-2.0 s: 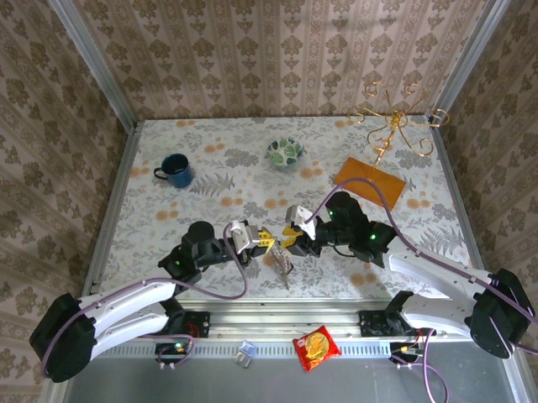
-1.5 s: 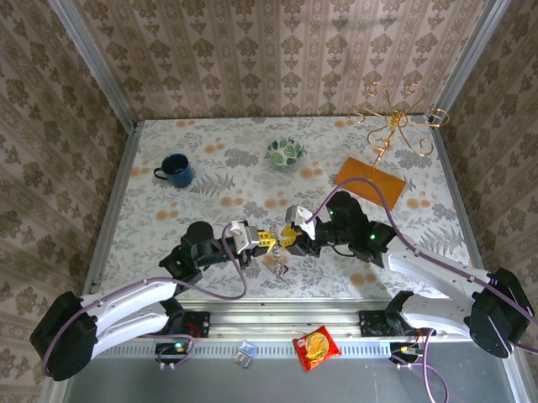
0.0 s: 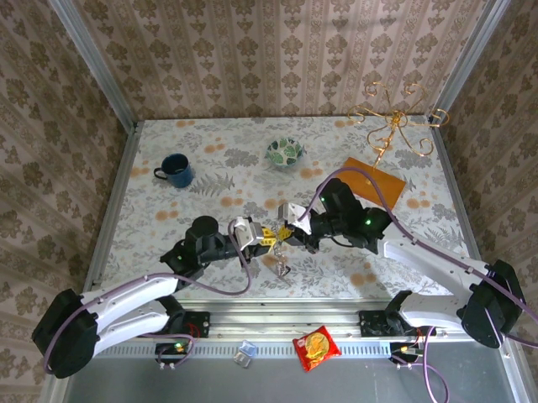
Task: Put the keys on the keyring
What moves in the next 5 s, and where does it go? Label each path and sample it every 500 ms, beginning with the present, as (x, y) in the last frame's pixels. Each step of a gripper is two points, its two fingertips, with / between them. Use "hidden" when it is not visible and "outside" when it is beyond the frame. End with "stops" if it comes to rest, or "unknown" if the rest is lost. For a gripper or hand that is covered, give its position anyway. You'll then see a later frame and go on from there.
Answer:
metal ring disc with keyrings: (279, 253) (279, 254) (279, 254) (277, 252) (279, 253) (280, 254) (281, 253) (249, 251) (214, 251) (245, 249) (263, 251)
key with black tag: (285, 271) (289, 266) (290, 266) (282, 276) (289, 277) (294, 273) (293, 270) (252, 273) (202, 278) (213, 270) (230, 269)
robot's left gripper: (275, 236)/(276, 239) (276, 240)/(276, 240) (276, 240)/(276, 241) (276, 240)/(276, 240) (275, 242)/(275, 242) (275, 241)/(275, 242) (265, 223)/(276, 253) (183, 194)/(219, 207) (141, 203)/(181, 201) (147, 204)/(184, 202) (152, 204)/(187, 203)
robot's right gripper: (279, 236)/(279, 236) (279, 240)/(279, 234) (283, 245)/(285, 233) (277, 245)/(278, 239) (279, 240)/(280, 239) (283, 239)/(283, 238) (286, 237)/(286, 236) (254, 240)/(254, 239) (224, 239)/(225, 238) (275, 243)/(275, 242) (297, 248)/(297, 245)

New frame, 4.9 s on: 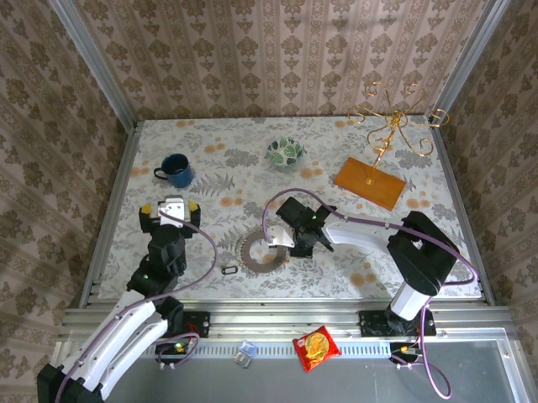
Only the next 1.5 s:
robot's left gripper: (152, 204)/(187, 203) (153, 204)/(186, 203) (155, 204)/(187, 202) (161, 197)/(191, 197)
robot's right gripper: (293, 247)/(293, 245) (307, 247)/(308, 237) (350, 199)/(369, 193) (352, 195)/(380, 190)

